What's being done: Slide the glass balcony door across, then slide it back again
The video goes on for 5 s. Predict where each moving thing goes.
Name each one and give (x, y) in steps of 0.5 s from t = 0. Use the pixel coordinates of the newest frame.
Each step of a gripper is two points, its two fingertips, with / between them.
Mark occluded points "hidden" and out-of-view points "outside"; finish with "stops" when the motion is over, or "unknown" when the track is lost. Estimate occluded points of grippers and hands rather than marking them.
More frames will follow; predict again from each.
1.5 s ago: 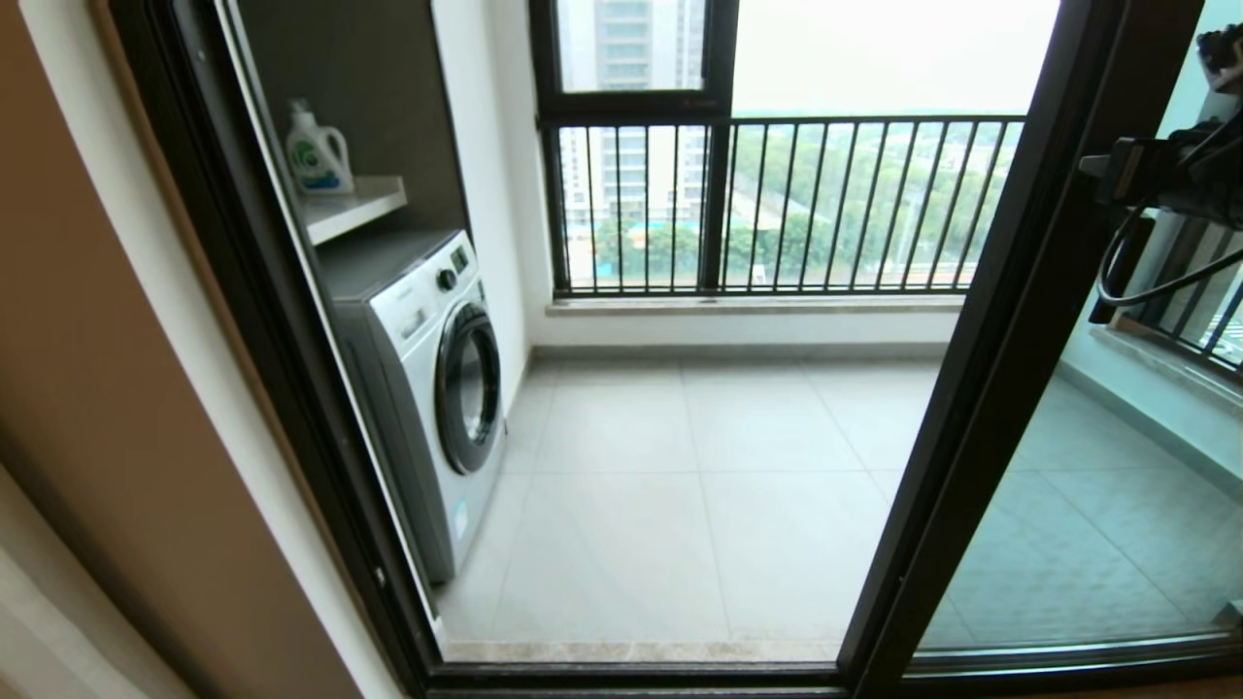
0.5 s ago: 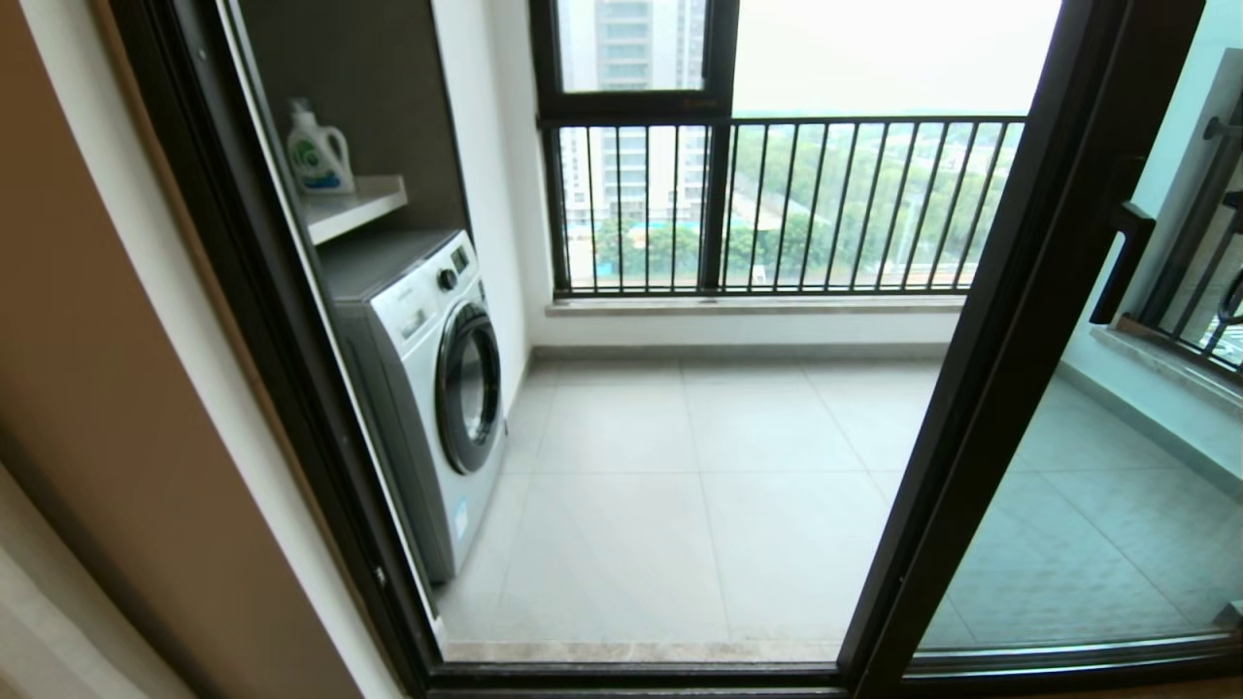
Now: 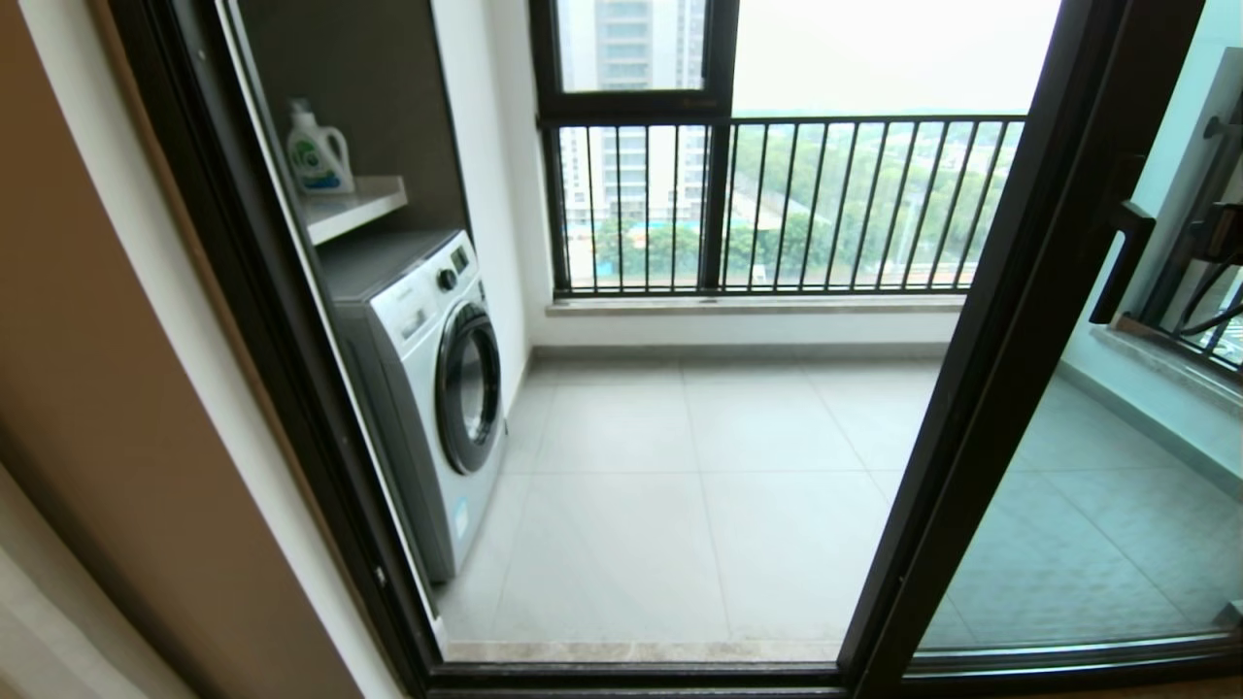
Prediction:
black-framed sliding glass door: (1154, 369) (1151, 369) (1149, 369) (1145, 368) (1135, 366) (1109, 360) (1078, 353) (1043, 348) (1007, 345) (969, 341) (929, 337)
robot's right gripper: (1178, 209)/(1181, 209) (1120, 212)/(1123, 212) (1080, 207)/(1083, 207) (1053, 202)/(1056, 202) (1008, 194)/(1011, 193) (961, 196)/(964, 195) (890, 213)/(893, 212) (819, 211)/(822, 211) (752, 211)/(755, 210) (672, 203)/(675, 202) (602, 246)/(605, 245)

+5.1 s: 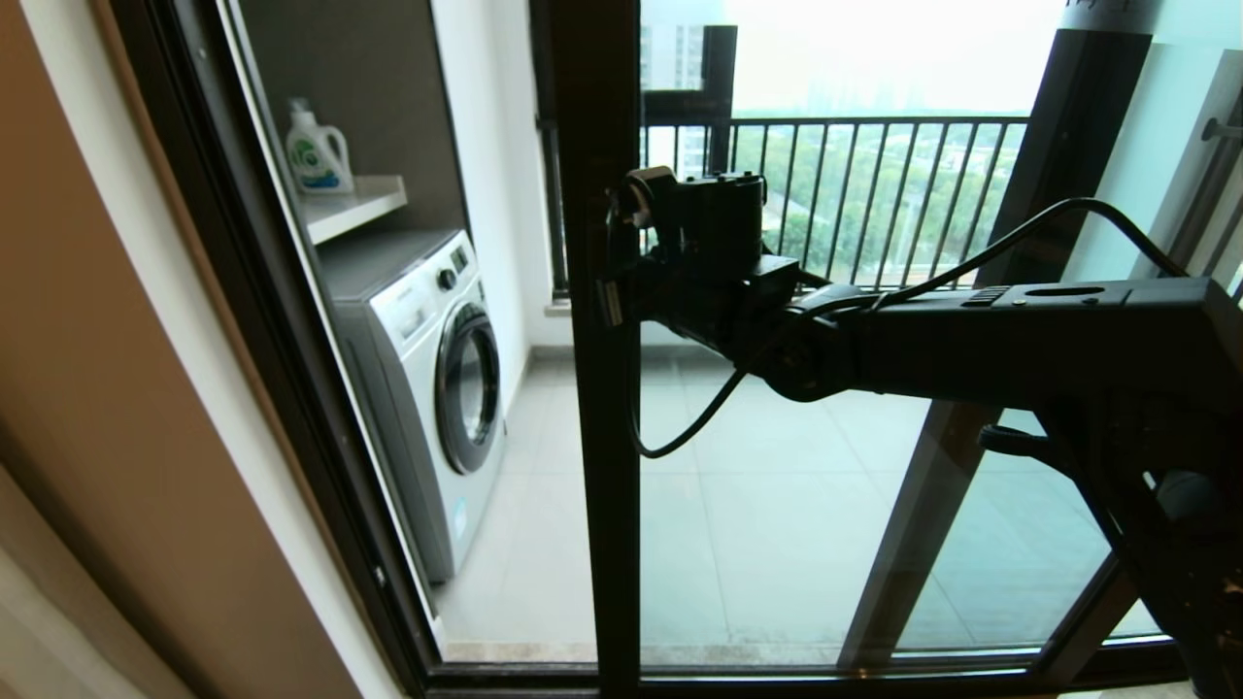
black-framed sliding glass door: (919, 336) (901, 335) (884, 333) (868, 332) stops
robot's left gripper: outside outside outside outside outside outside outside outside outside outside (110, 280)/(113, 282)
robot's right gripper: (592, 253)/(595, 252) (607, 246)/(610, 245) (726, 207)/(730, 206) (1192, 113)/(1197, 113) outside outside outside stops

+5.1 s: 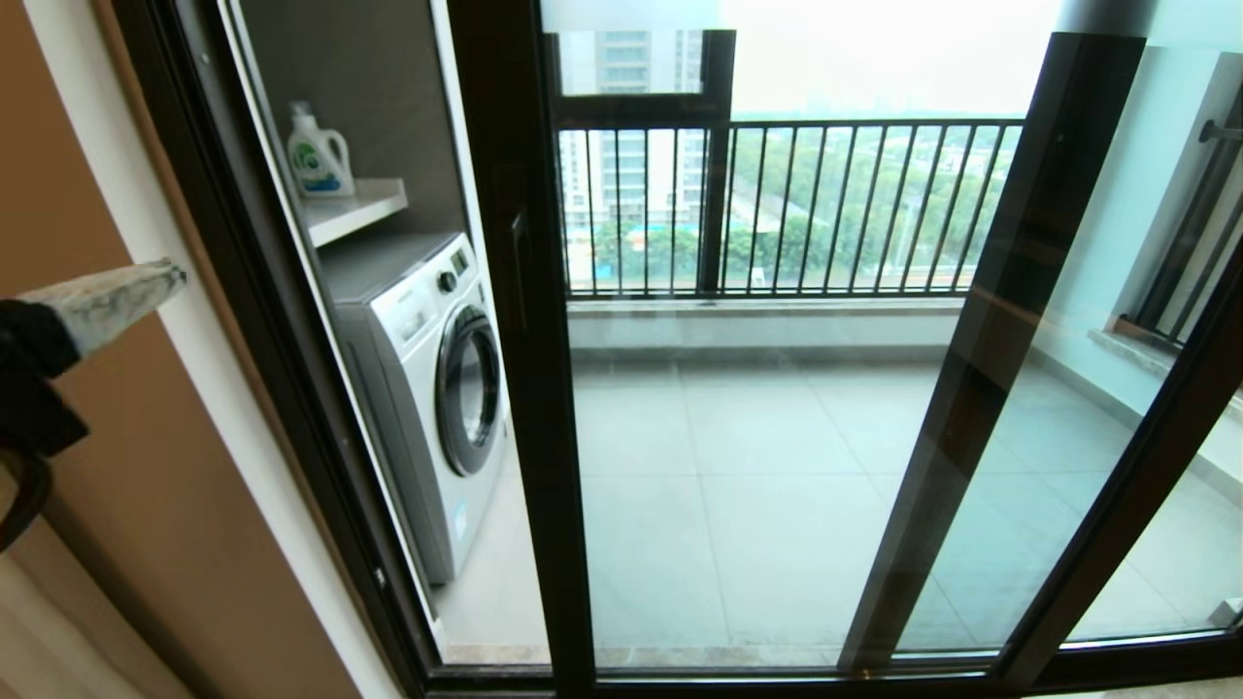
black-framed sliding glass door: (868, 332) (868, 332) (868, 332) (868, 332) (864, 332) (860, 332) (852, 331) (822, 326) (790, 321) (761, 319) (735, 318)
robot's left gripper: (192, 249)/(196, 250) (401, 203)/(404, 203) (522, 202)/(526, 202) (570, 232)/(573, 233) (557, 228)/(560, 228) (514, 228)/(517, 228) (486, 226)/(488, 226) (454, 229)/(457, 228) (407, 230)/(410, 230) (366, 229)/(369, 229) (324, 231)/(326, 231)

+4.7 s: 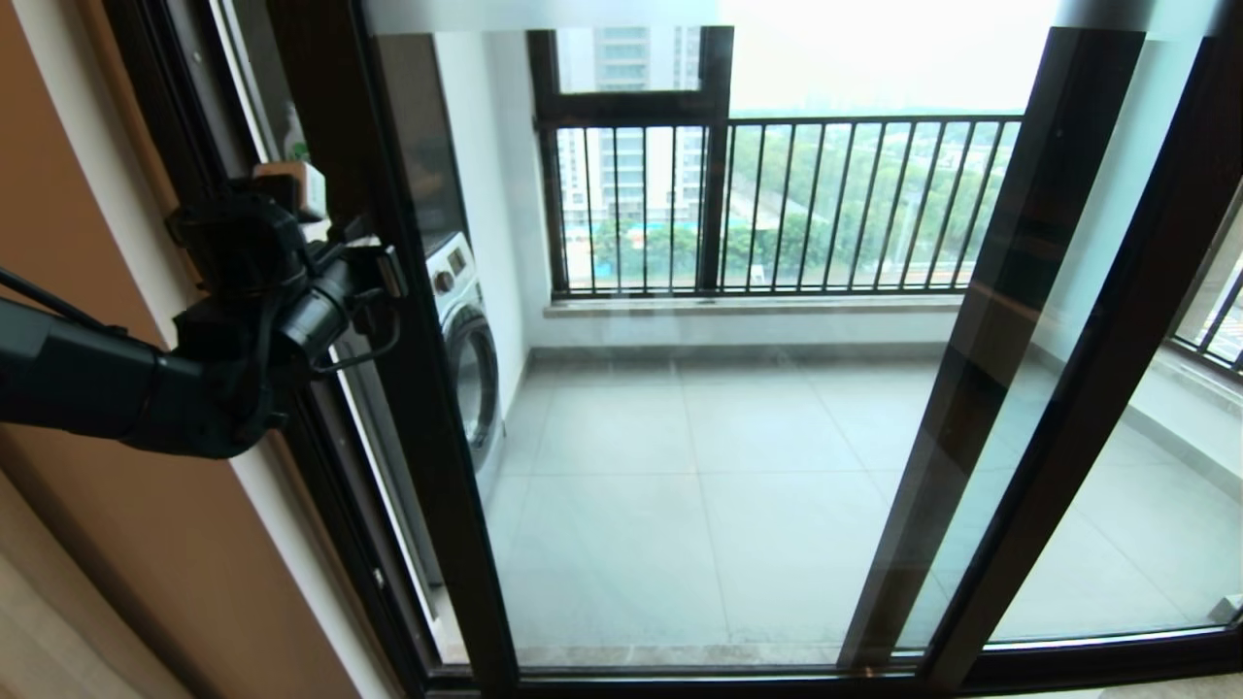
black-framed sliding glass door: (752, 318) (727, 318) (703, 317) (682, 317) (673, 317) stops
robot's left gripper: (353, 231)/(356, 230) (313, 231)/(316, 230) (287, 234)/(290, 234) (267, 243)/(270, 243) (238, 242)/(242, 241) (215, 243)/(218, 242) (224, 236)/(227, 236) (274, 231)/(277, 231) (186, 268)/(189, 267) (182, 293)/(185, 293) (213, 299)/(216, 299)

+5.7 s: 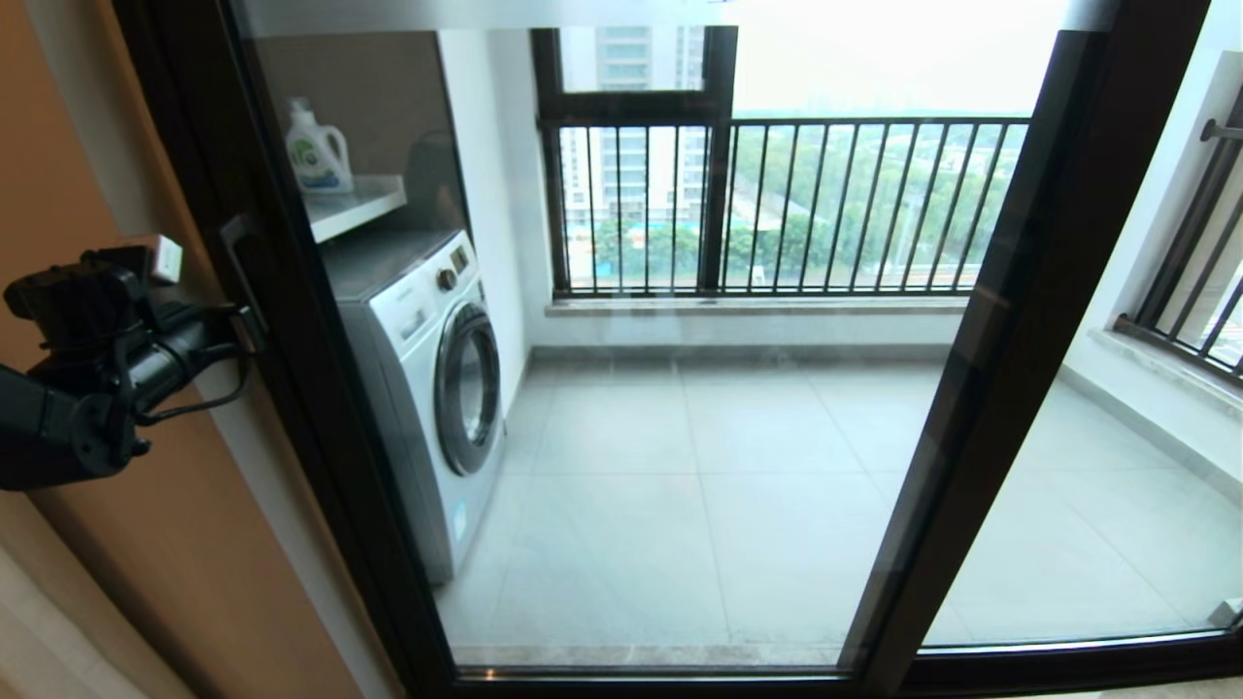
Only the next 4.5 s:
robot's left gripper: (272, 290)/(274, 290) (323, 258)/(326, 258) (312, 205)/(315, 205) (310, 268)/(313, 268) (263, 339)/(266, 339) (115, 285)/(118, 284) outside outside outside outside

